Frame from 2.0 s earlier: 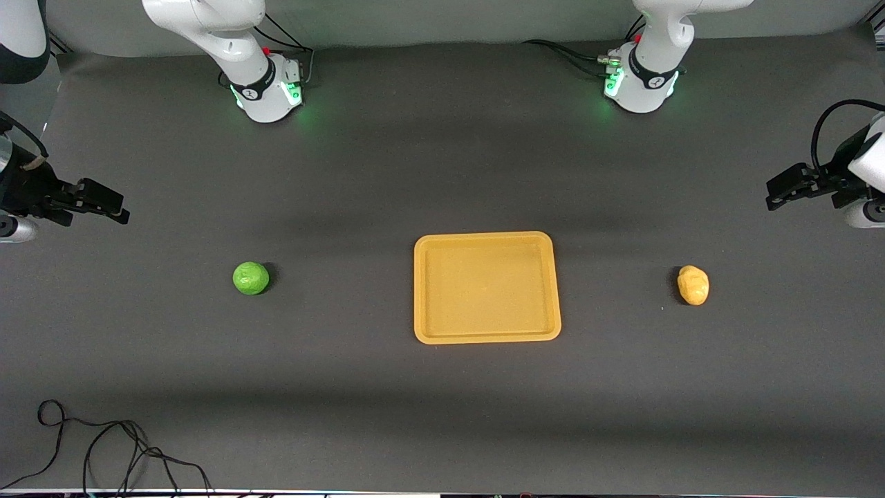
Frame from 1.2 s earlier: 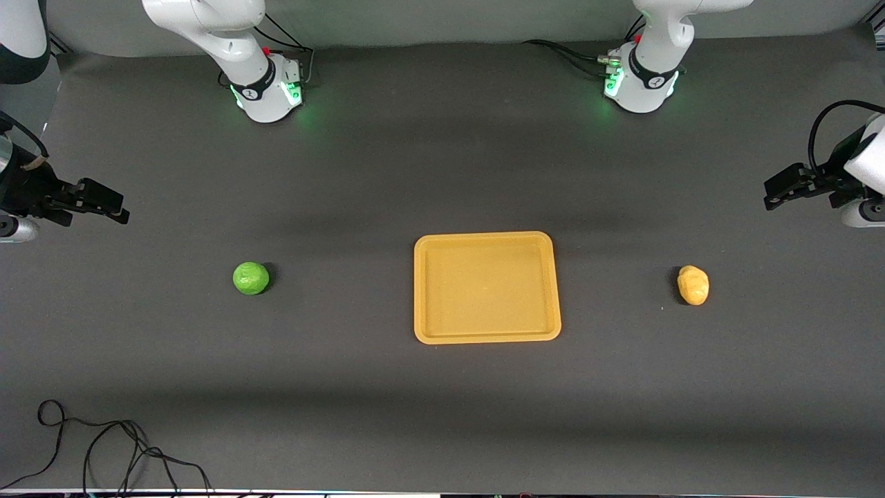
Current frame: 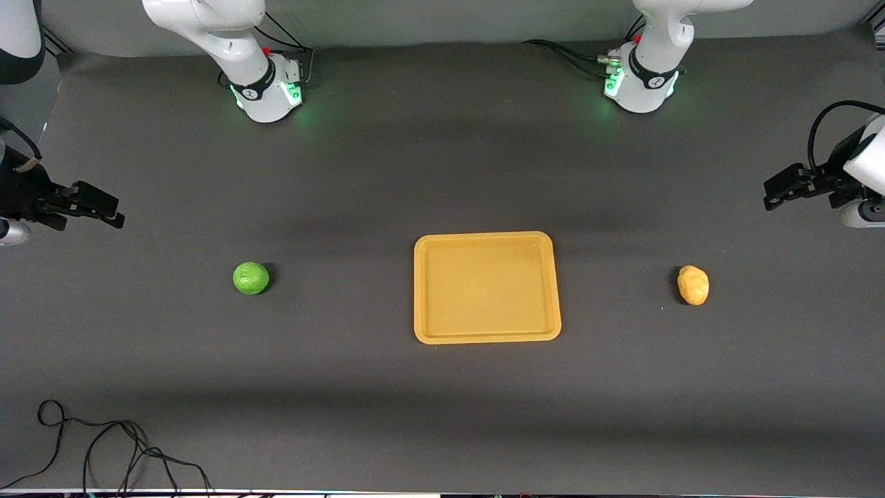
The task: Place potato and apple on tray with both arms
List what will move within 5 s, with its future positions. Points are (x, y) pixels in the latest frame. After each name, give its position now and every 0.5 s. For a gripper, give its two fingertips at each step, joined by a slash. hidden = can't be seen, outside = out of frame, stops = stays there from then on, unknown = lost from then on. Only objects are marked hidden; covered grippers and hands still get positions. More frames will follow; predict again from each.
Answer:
yellow potato: (693, 285) (693, 285) (693, 285) (693, 285) (693, 285) (693, 285) (693, 285) (685, 283) (666, 277) (648, 272) (637, 268)
robot's left gripper: (770, 205)/(830, 202) (770, 205)/(830, 203) (769, 205)/(830, 203) (768, 205)/(829, 203) (766, 208)/(825, 205) (736, 247)/(787, 244) (703, 276)/(746, 274) (683, 286)/(722, 284) (683, 285)/(710, 284) (671, 279)/(697, 278) (574, 259)/(600, 255)
robot's right gripper: (67, 225)/(120, 223) (69, 228)/(122, 226) (72, 228)/(124, 226) (89, 231)/(139, 229) (138, 256)/(183, 253) (183, 268)/(224, 265) (212, 266)/(249, 263) (224, 275)/(259, 272) (235, 279)/(268, 276) (236, 282)/(265, 279) (220, 279)/(250, 277)

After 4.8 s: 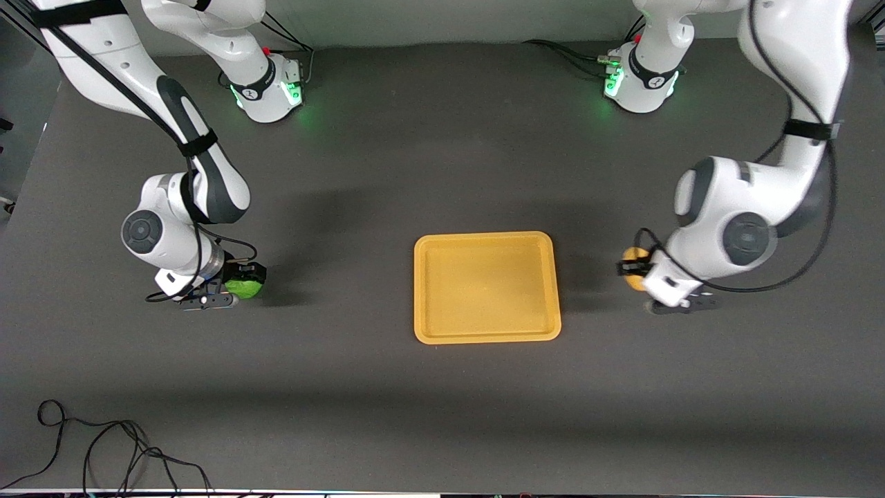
green apple: (245, 281) (245, 279) (250, 278) (286, 276) (345, 273) (435, 268) (461, 273) (470, 276) stops
yellow potato: (637, 268) hidden hidden hidden (531, 274) stops
robot's left gripper: (621, 270)/(647, 267) (532, 254)/(557, 249) (519, 271)/(542, 265) (514, 279)/(550, 269) (587, 272)/(631, 264) (694, 228)/(749, 222) (762, 176)/(821, 170) (783, 158)/(844, 151) (779, 157)/(840, 150) (764, 157)/(824, 152) (762, 157)/(823, 152)
robot's right gripper: (230, 282)/(260, 280) (207, 278)/(238, 275) (236, 276)/(270, 274) (275, 275)/(309, 275) (320, 269)/(354, 268) (432, 264)/(465, 263) (440, 275)/(471, 274) (454, 275)/(484, 276) (454, 275)/(483, 276) (453, 275)/(486, 276) (452, 279)/(489, 280)

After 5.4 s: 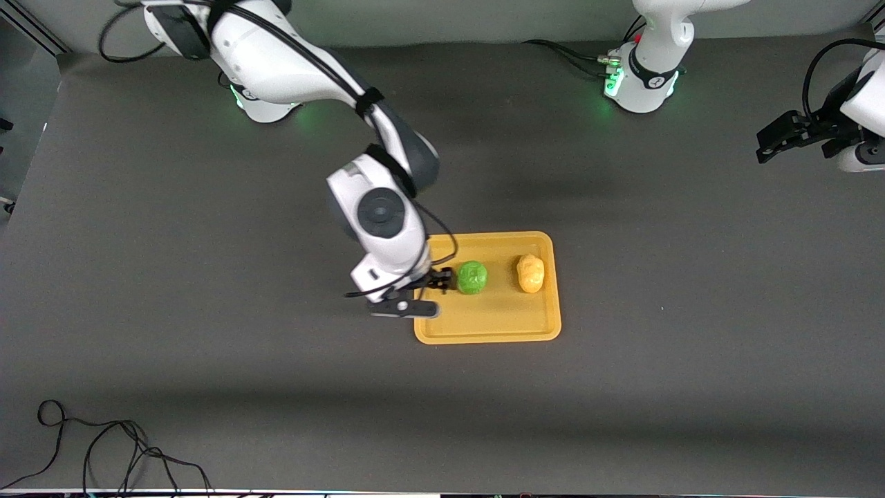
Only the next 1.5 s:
robot's right gripper: (402, 288)/(443, 290) (290, 287)/(334, 289) (168, 258)/(214, 262) (86, 206)/(136, 209)

